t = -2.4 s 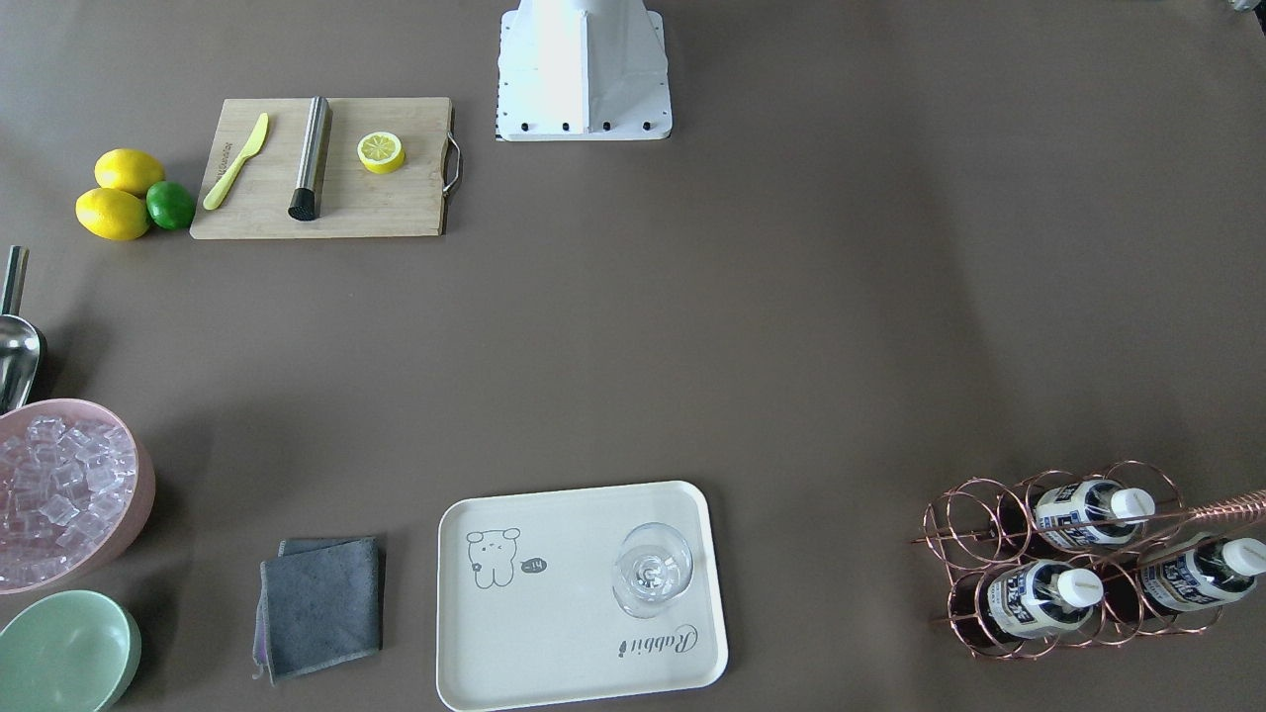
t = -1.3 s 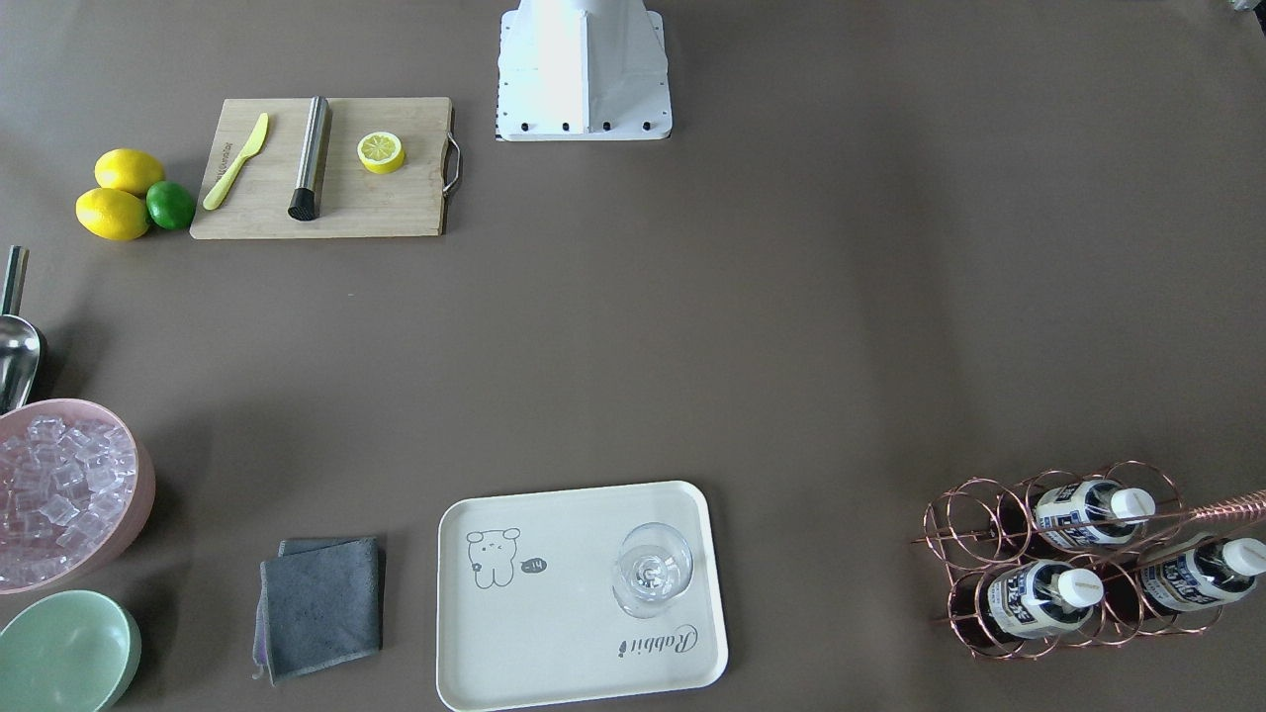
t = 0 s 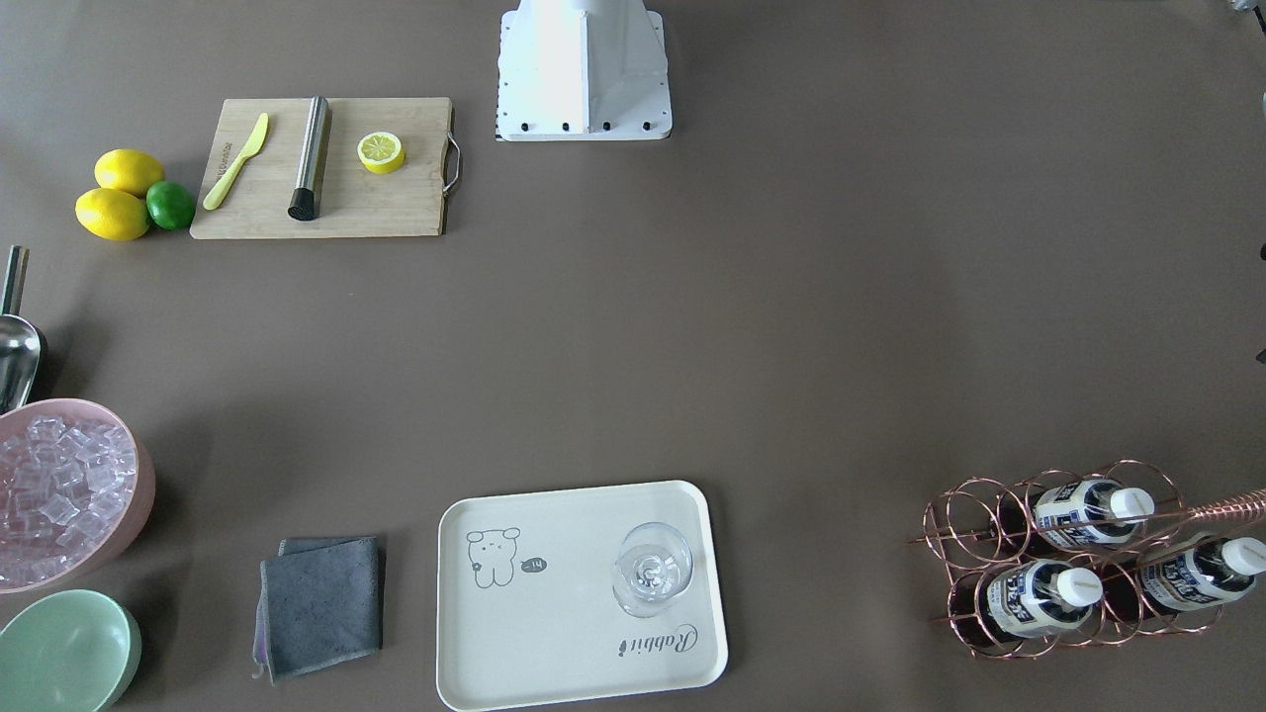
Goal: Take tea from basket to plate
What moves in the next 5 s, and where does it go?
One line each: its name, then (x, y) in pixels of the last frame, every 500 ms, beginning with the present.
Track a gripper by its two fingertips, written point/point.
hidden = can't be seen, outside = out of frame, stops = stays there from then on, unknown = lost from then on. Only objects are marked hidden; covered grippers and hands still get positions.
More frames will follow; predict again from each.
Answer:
copper wire basket: (1078, 560) (1078, 560) (1078, 560) (1078, 560) (1078, 560) (1078, 560) (1081, 552) (1087, 494) (1063, 415) (1052, 347) (1004, 296)
tea bottle with white cap: (1025, 601) (1025, 601) (1025, 601) (1025, 601) (1025, 601) (1025, 601) (1028, 595) (1041, 542) (1017, 459) (1003, 390) (950, 338)
tea bottle with white cap: (1074, 516) (1074, 516) (1074, 516) (1074, 516) (1074, 516) (1074, 516) (1079, 508) (1088, 448) (1064, 366) (1051, 299) (1003, 251)
tea bottle with white cap: (1183, 578) (1183, 578) (1183, 578) (1183, 578) (1183, 578) (1183, 578) (1188, 571) (1201, 510) (1179, 432) (1165, 360) (1111, 309)
robot's left gripper: outside outside outside/(1227, 427) outside/(1230, 458) outside/(1232, 469) outside/(1231, 481) (1259, 529)/(1243, 502) outside outside/(1252, 317) outside/(1257, 222) (1161, 194)/(1148, 175)

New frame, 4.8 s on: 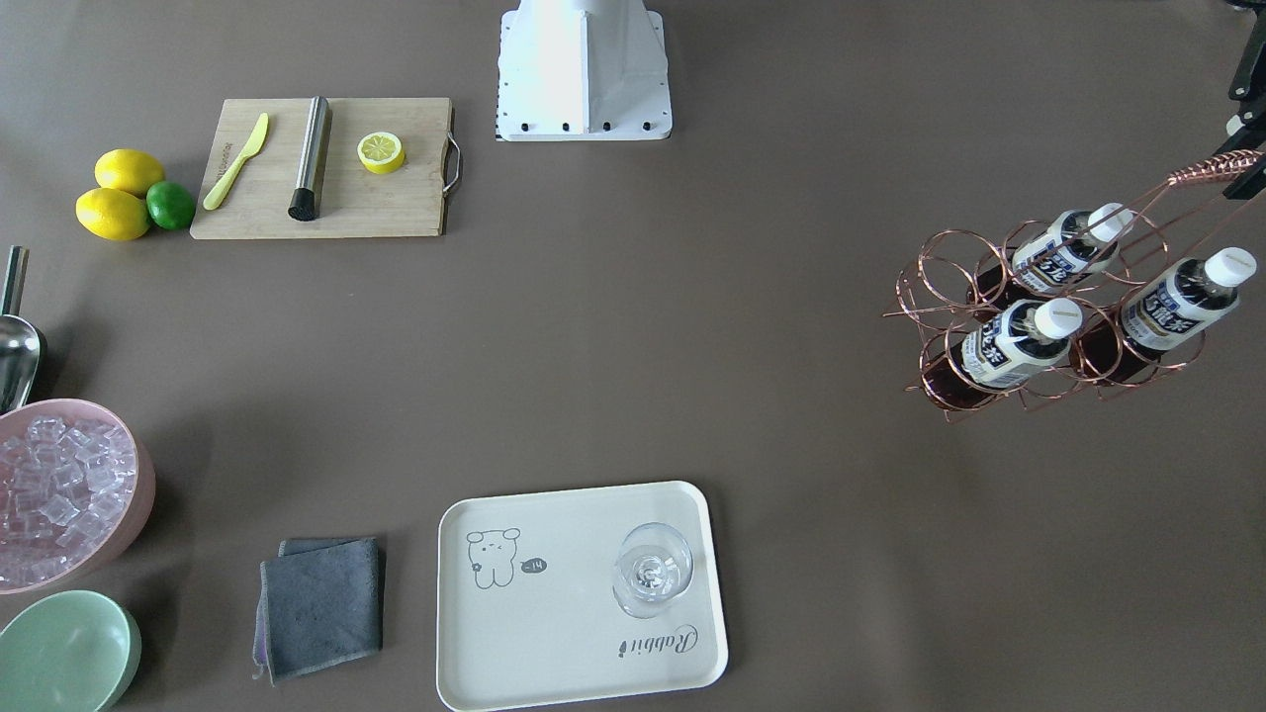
copper wire basket: (1052, 307) (902, 275) (752, 243) (673, 225) (647, 216) (621, 219) (610, 227) (609, 235) (608, 243) stops
tea bottle with white cap: (1001, 350) (842, 312) (684, 273) (605, 258) (584, 259) (561, 262) (551, 267) (551, 274) (550, 281) stops
tea bottle with white cap: (1050, 259) (902, 233) (755, 207) (674, 193) (643, 187) (616, 188) (606, 193) (603, 199) stops
tea bottle with white cap: (1163, 314) (1000, 297) (838, 280) (755, 262) (731, 243) (703, 242) (692, 247) stops
robot's left gripper: (1231, 200)/(1213, 180) (975, 175)/(969, 156) (768, 142)/(768, 123) (706, 120)/(703, 101) (671, 115)/(667, 96) (641, 121)/(636, 102) (624, 134)/(620, 115) (623, 140)/(619, 121) (622, 153)/(617, 135) stops
robot's right gripper: outside outside outside outside outside outside (5, 364)/outside (257, 384)/(179, 354) (477, 348)/(400, 313) (577, 274)/(503, 248) (583, 260)/(520, 238)

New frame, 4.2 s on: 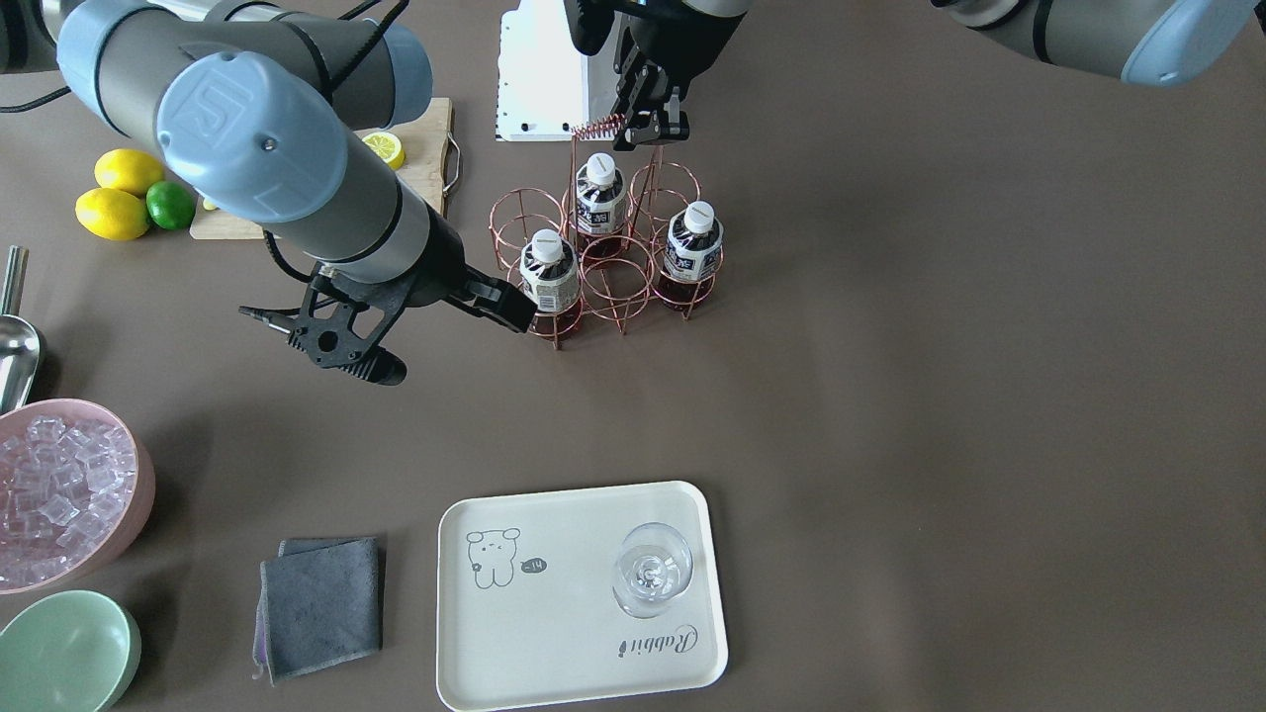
copper wire basket: (607, 245) (607, 246) (607, 247) (607, 247) (609, 246) (611, 245) (620, 247) (629, 249) (676, 263) (866, 318) (1036, 386)
tea bottle with white cap: (550, 283) (551, 285) (551, 287) (551, 289) (532, 290) (512, 291) (500, 387) (488, 494) (479, 582) (482, 596) (485, 605)
tea bottle with white cap: (599, 206) (599, 206) (599, 207) (599, 208) (600, 208) (601, 208) (614, 210) (628, 212) (677, 223) (864, 272) (1043, 331)
tea bottle with white cap: (690, 253) (691, 253) (692, 253) (692, 253) (692, 254) (692, 255) (708, 260) (726, 266) (779, 280) (973, 323) (1142, 386)
robot's left gripper: (622, 155)/(618, 137) (622, 155)/(618, 136) (626, 159)/(622, 140) (628, 158)/(624, 139) (628, 157)/(624, 138) (630, 157)/(626, 138) (635, 151)/(631, 132) (657, 139)/(652, 119) (752, 157)/(742, 137) (1010, 190)/(992, 170) outside
robot's right gripper: (519, 320)/(442, 289) (584, 265)/(512, 240) (574, 259)/(528, 242) (561, 256)/(533, 245) (542, 211)/(512, 199) (512, 227)/(481, 211) (473, 414)/(441, 397) (464, 517)/(432, 502) (482, 559)/(450, 545) (499, 552)/(467, 540) (529, 556)/(442, 528)

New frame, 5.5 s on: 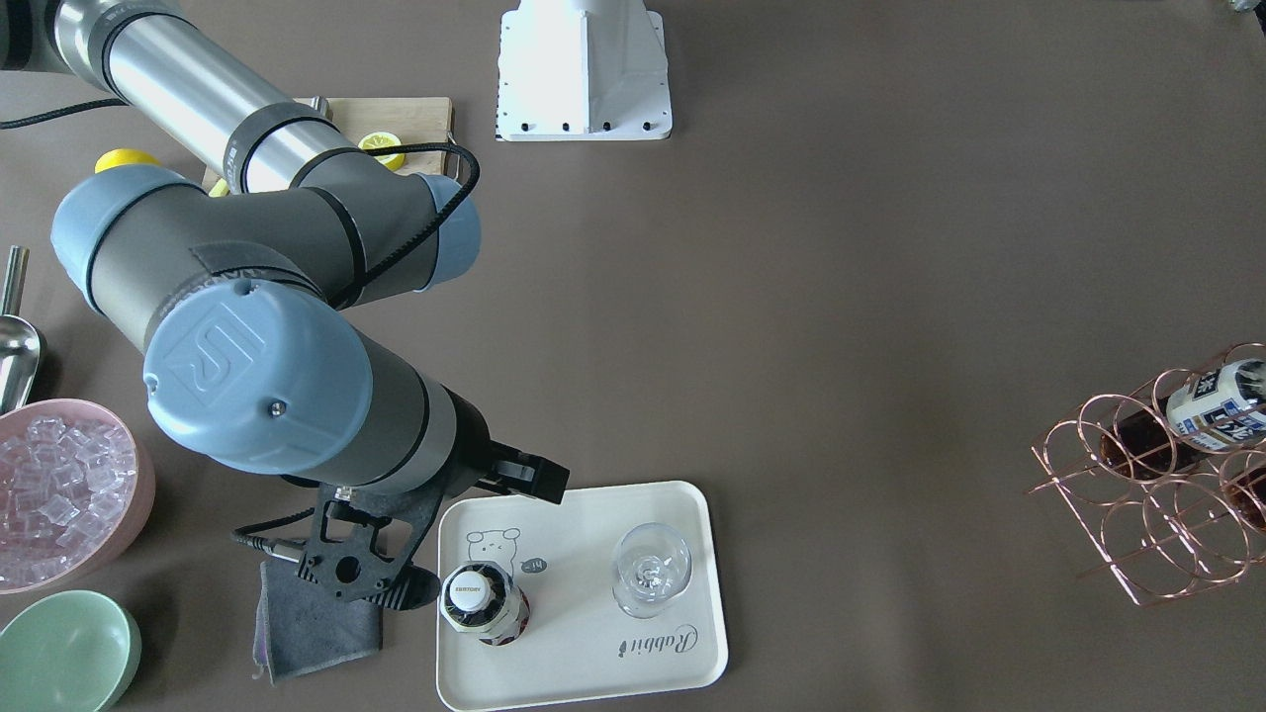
copper wire basket: (1167, 481) (1169, 526) (1170, 571) (1163, 591) (1149, 593) (1135, 595) (1130, 598) stops
tea bottle with white cap: (1207, 413) (1205, 466) (1203, 520) (1190, 545) (1168, 550) (1146, 555) (1135, 553) (1126, 549) (1116, 546) stops
tea bottle with white cap: (1262, 494) (1257, 552) (1252, 611) (1244, 638) (1233, 644) (1222, 650) (1218, 649) stops
robot's right gripper: (543, 489)/(450, 464) (448, 403)/(353, 395) (258, 313)/(165, 321) (30, 262)/outside outside outside outside outside outside outside outside

